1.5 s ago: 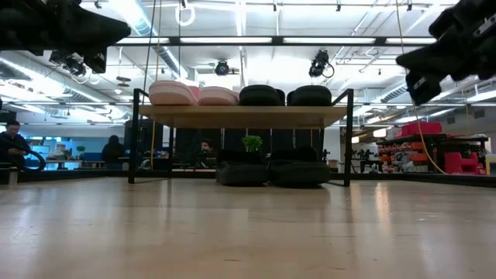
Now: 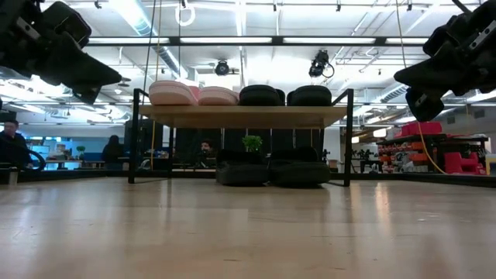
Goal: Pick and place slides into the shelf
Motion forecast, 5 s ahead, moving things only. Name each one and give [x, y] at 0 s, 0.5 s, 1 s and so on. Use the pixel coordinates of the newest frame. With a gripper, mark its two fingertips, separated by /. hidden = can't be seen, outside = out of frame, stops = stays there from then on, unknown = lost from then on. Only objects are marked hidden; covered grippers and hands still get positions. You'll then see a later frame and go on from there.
robot's left gripper: [119, 78]/[117, 76] [120, 76]/[119, 74] [109, 100]/[106, 99] [113, 87]/[111, 85] [94, 51]/[91, 49] [93, 70]/[88, 67] [91, 45]/[86, 41] [98, 20]/[95, 18] [101, 22]/[97, 19] stops

